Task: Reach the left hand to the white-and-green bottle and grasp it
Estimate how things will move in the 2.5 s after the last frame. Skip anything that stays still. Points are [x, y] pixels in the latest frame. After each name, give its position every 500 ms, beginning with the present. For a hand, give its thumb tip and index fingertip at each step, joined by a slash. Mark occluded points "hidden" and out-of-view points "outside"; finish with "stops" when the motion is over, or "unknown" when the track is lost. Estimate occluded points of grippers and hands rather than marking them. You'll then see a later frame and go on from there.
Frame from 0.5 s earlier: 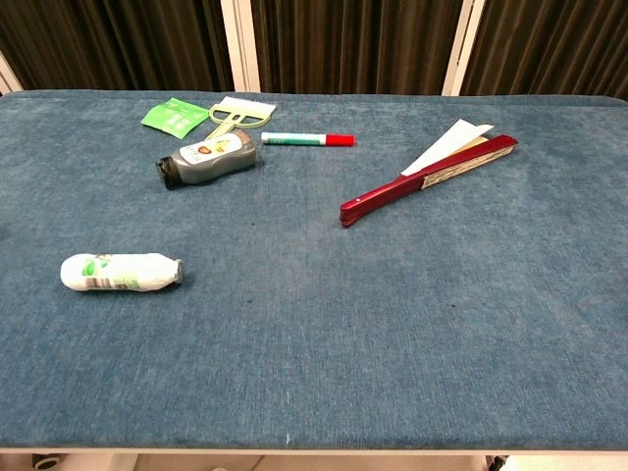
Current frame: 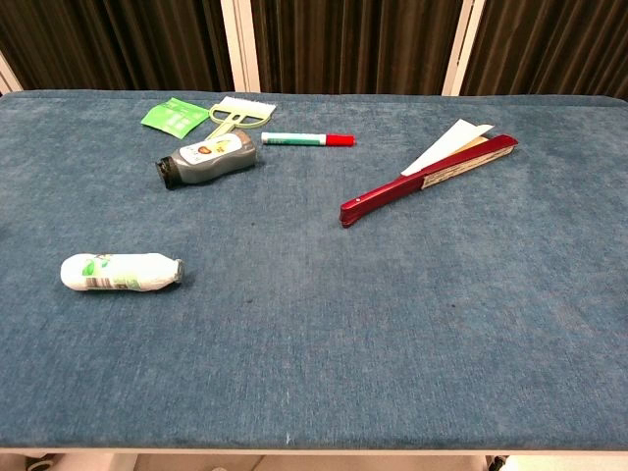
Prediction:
white-and-green bottle: [121, 272] [121, 272] [121, 272] [121, 272] [118, 271] [107, 266]
left robot hand: outside outside [64, 272]/[99, 185] [78, 292]/[114, 209] [108, 294]/[139, 232] [99, 284]/[116, 253]

